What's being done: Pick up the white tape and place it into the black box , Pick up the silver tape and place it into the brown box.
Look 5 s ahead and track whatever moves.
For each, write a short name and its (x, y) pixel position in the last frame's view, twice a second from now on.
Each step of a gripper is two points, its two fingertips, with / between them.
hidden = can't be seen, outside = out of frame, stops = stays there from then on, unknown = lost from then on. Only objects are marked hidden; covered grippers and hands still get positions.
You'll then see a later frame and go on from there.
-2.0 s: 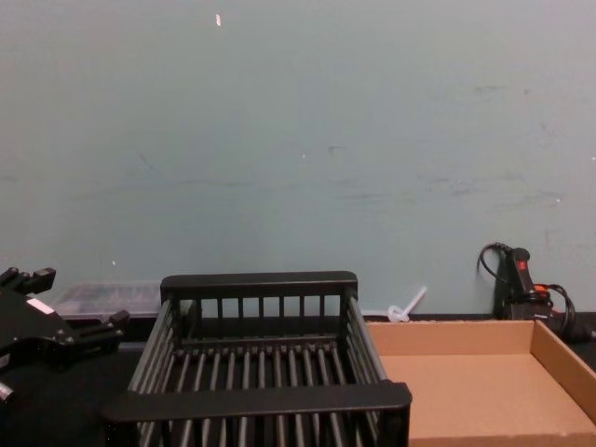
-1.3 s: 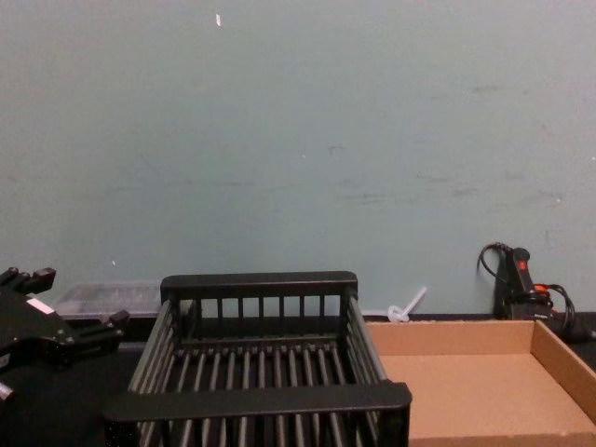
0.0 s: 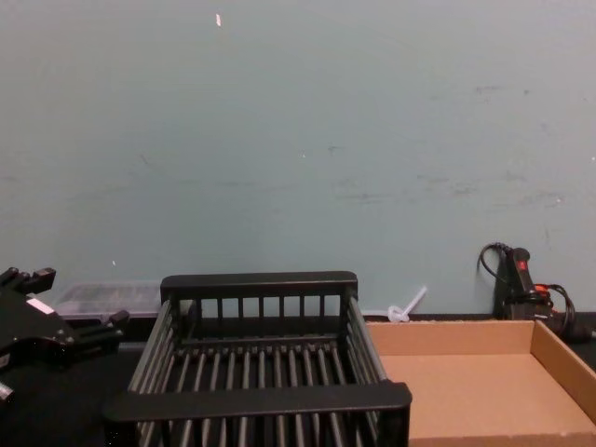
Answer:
white tape roll: hidden hidden hidden hidden (570, 396) (495, 349) (411, 317) (345, 304) (335, 305) (314, 341) (292, 395)
right gripper: outside outside outside outside (578, 364)/(588, 357) (510, 319)/(519, 313) (428, 291)/(438, 284) (365, 277)/(374, 271) (354, 276)/(365, 269) (341, 278)/(364, 264) (330, 281)/(376, 255)

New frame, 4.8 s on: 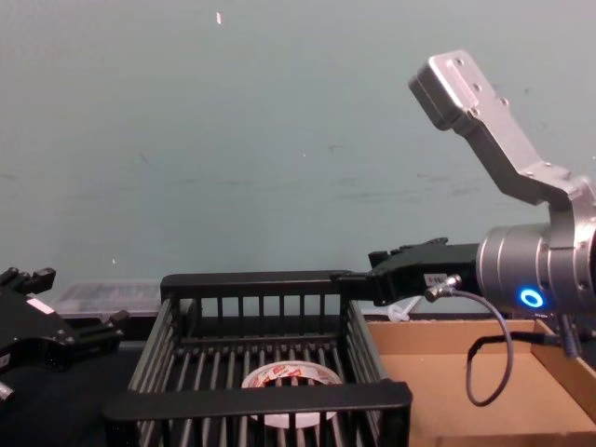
right gripper: (332, 281)/(371, 259) (327, 280)/(385, 250) (382, 306)/(440, 266) (458, 353)/(510, 302) (524, 400)/(582, 347) (519, 439)/(564, 422) outside outside outside outside outside

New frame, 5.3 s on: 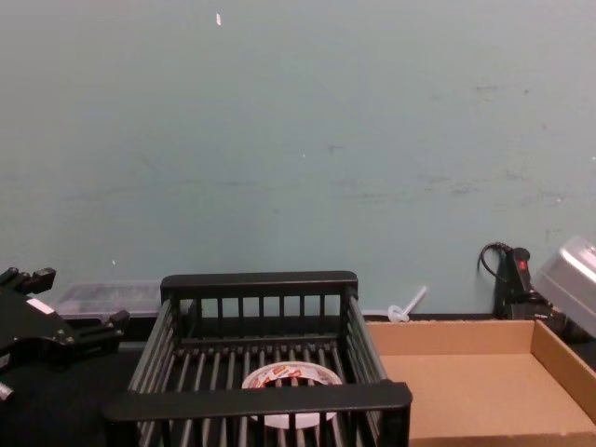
silver tape roll: hidden hidden hidden hidden (486, 445) (497, 359) (492, 354) (493, 355) (494, 375) (496, 403) (496, 403)
right gripper: outside outside outside outside (484, 427)/(497, 414) (498, 336)/(511, 329) (494, 333)/(507, 325) (493, 334)/(508, 324) (486, 337)/(514, 319) (475, 341)/(521, 313) (476, 332)/(532, 299)

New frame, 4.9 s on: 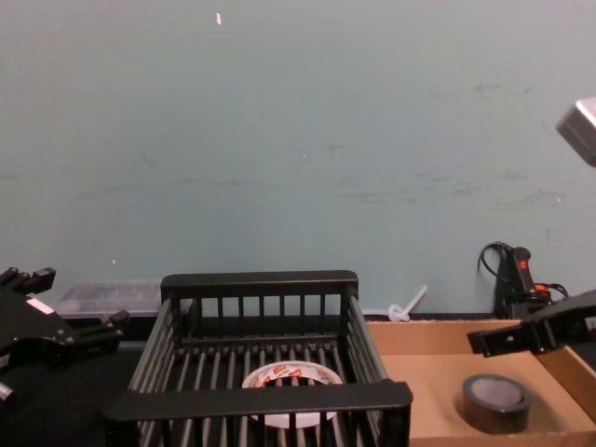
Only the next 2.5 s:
right gripper: (470, 343)/(524, 310) (498, 291)/(564, 255) (504, 321)/(578, 279) (508, 331)/(583, 298) stops

